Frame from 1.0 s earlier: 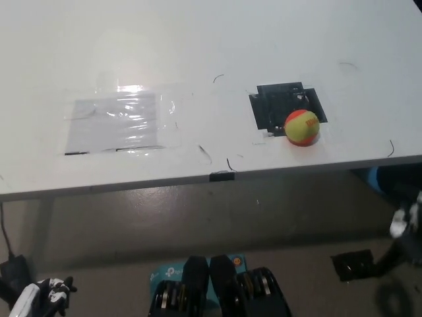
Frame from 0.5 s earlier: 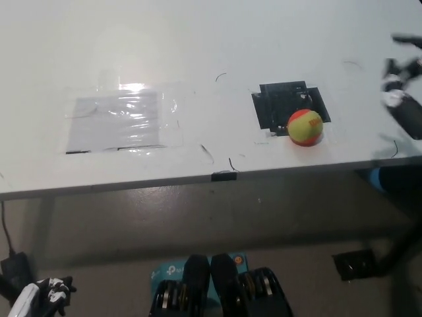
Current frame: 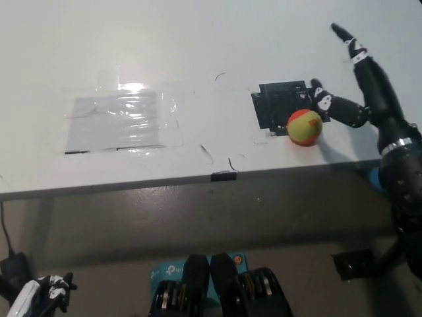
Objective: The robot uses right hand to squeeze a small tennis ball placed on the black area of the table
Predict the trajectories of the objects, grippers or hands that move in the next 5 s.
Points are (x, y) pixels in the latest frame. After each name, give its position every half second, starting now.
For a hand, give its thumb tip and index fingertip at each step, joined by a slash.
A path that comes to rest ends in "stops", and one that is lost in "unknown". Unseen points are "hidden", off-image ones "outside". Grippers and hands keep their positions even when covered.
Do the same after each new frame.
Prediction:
yellow and orange tennis ball: (304, 127) (304, 127) (301, 127) (292, 128) (292, 132) (307, 124) (329, 85) (343, 69) (339, 106) (340, 116) (332, 112)
left robot hand: (65, 310)/(76, 288) (65, 308)/(77, 284) (70, 299)/(80, 275) (76, 288)/(84, 264) (77, 283)/(86, 262) (78, 285)/(86, 264) (79, 288)/(86, 267) (78, 289)/(85, 268) (75, 290)/(84, 269) (78, 287)/(85, 267) (79, 288)/(86, 268)
right robot hand: (314, 81)/(332, 25) (295, 114)/(305, 64) (283, 128)/(298, 95) (274, 129)/(285, 97) (272, 131)/(277, 108) (285, 120)/(289, 108) (305, 78)/(310, 68) (319, 56)/(321, 50) (320, 90)/(320, 86) (325, 98)/(323, 96) (314, 97)/(313, 92)

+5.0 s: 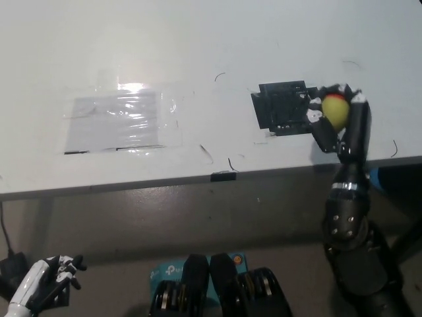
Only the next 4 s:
yellow and orange tennis ball: (332, 112) (309, 126) (300, 129) (300, 127) (298, 128) (296, 132) stops
left robot hand: (79, 288)/(86, 268) (77, 291)/(85, 271) (76, 293)/(84, 275) (76, 295)/(83, 279) (75, 297)/(82, 281) (74, 299)/(83, 282) (72, 302)/(82, 283) (71, 305)/(81, 285) (70, 306)/(81, 286)
right robot hand: (314, 97)/(313, 92) (287, 123)/(294, 107) (278, 132)/(281, 118) (278, 132)/(281, 115) (275, 130)/(279, 100) (271, 134)/(275, 93) (279, 135)/(282, 87) (315, 130)/(322, 81) (351, 133)/(363, 90)

